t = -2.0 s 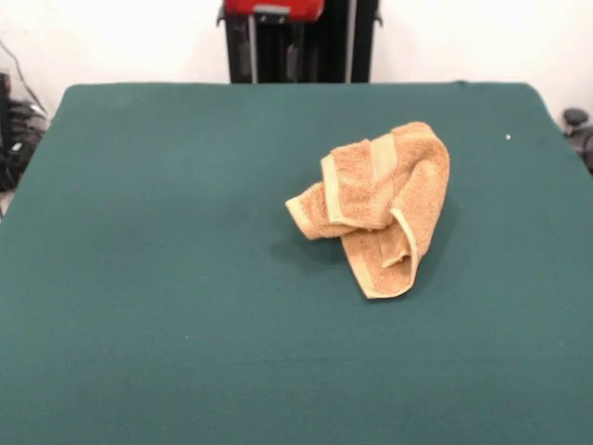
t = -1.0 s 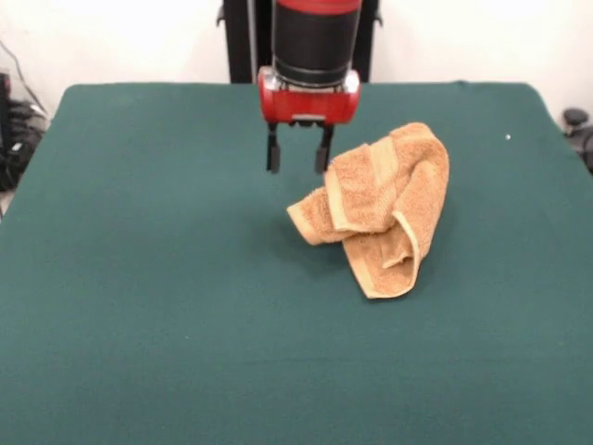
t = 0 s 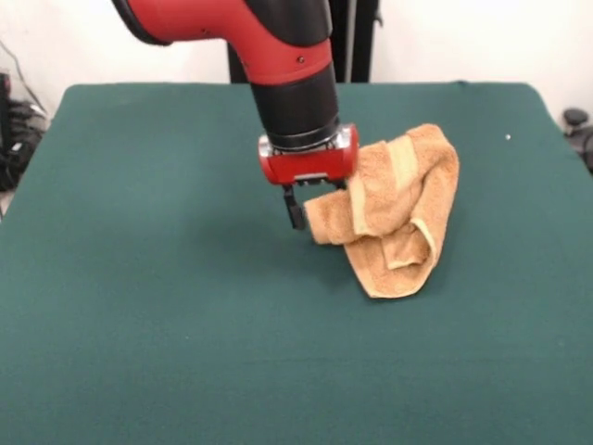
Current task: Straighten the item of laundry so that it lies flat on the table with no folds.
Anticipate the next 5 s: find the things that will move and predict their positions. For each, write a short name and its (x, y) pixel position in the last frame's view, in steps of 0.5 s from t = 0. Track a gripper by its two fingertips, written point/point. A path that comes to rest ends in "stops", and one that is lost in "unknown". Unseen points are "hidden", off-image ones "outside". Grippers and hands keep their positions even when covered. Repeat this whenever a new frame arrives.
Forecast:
orange towel: (395, 207) (407, 209) (410, 211) (412, 212) (410, 211) (412, 219) (388, 227) (333, 235) (276, 230) (296, 188) (270, 160)
gripper: (341, 225)/(307, 227) (367, 231)/(332, 236) (362, 229)/(351, 230) (364, 226)/(364, 226) (354, 212)/(354, 212) (362, 174)/(362, 174) (310, 180)/(310, 180) (267, 172)/(267, 172) (269, 116)/(269, 116) (274, 18)/(274, 18) outside

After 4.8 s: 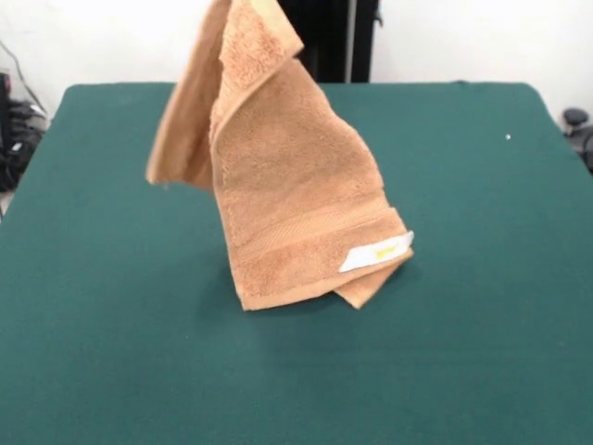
orange towel: (274, 162) (263, 156) (236, 142) (177, 121) (48, 109) (99, 138) (189, 181) (225, 203) (199, 196) (164, 179) (180, 178)
gripper: outside outside outside outside outside outside outside (197, 4)/(197, 4) outside outside outside

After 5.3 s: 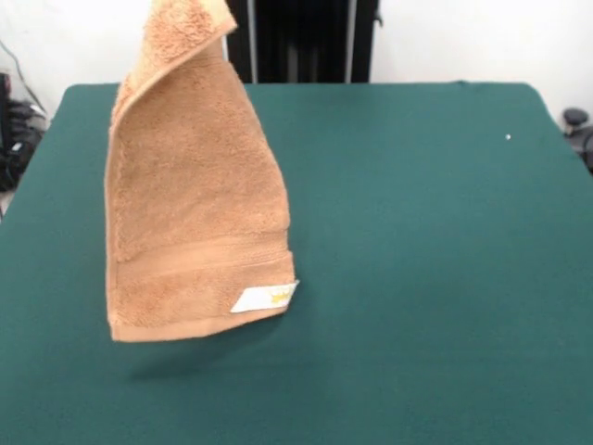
orange towel: (195, 179) (229, 198) (247, 203) (259, 207) (270, 212) (279, 215) (286, 217) (294, 218) (302, 221) (304, 221) (308, 222)
gripper: outside outside (234, 25)/(234, 25) (250, 44)/(250, 44) (261, 64)/(261, 64) (293, 83)/(293, 83) (307, 98)/(307, 98) (340, 113)/(340, 113) (382, 124)/(382, 124) (395, 124)/(395, 124) (399, 132)/(399, 132)

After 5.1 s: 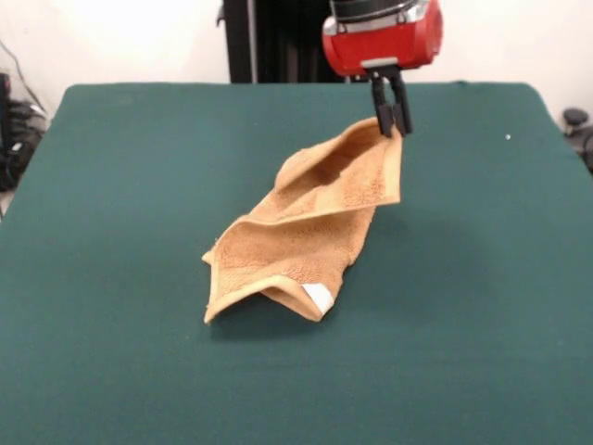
orange towel: (309, 222) (325, 218) (336, 218) (347, 218) (374, 227) (398, 246) (404, 251) (407, 253) (412, 257) (412, 264) (412, 264)
gripper: (401, 134)/(401, 134) (429, 144)/(429, 144) (456, 157)/(456, 157) (468, 161)/(468, 161) (498, 163)/(498, 163) (511, 162)/(511, 162) (517, 155)/(517, 155) (518, 154)/(518, 154) (536, 144)/(522, 148) (566, 128)/(527, 141) (534, 147)/(495, 156)

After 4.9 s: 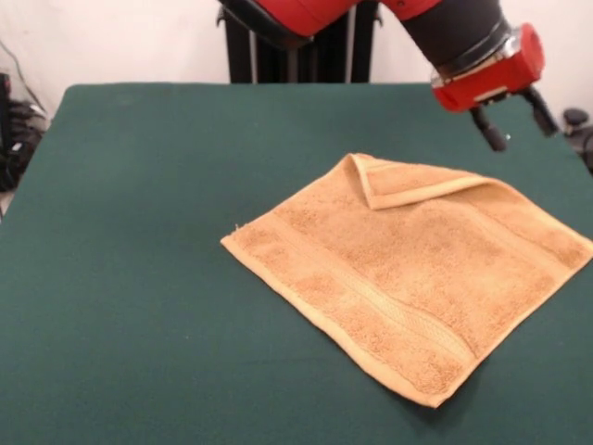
gripper: (557, 134)/(518, 146) (472, 163)/(431, 166) (379, 161)/(337, 156) (238, 196)/(200, 189) (198, 249)/(173, 241) (281, 253)/(253, 246) (336, 250)/(304, 245) (342, 249)/(309, 244) (362, 244)/(330, 238) (383, 221)/(352, 215) (367, 218)/(338, 211)

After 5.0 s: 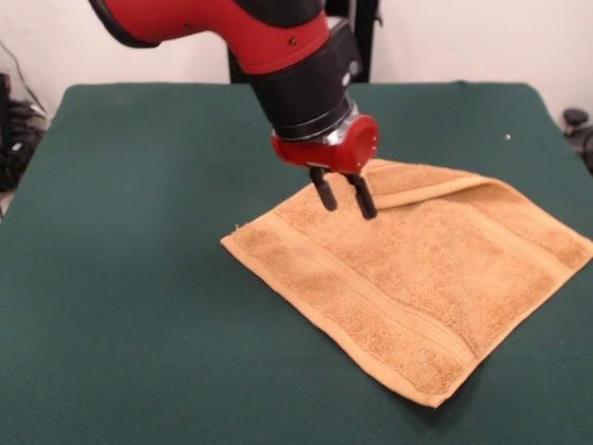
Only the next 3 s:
gripper: (366, 219)/(337, 211) (369, 212)/(344, 204) (380, 204)/(356, 195) (399, 204)/(374, 196) (429, 190)/(404, 183) (472, 136)/(445, 131) (464, 128)/(435, 126)

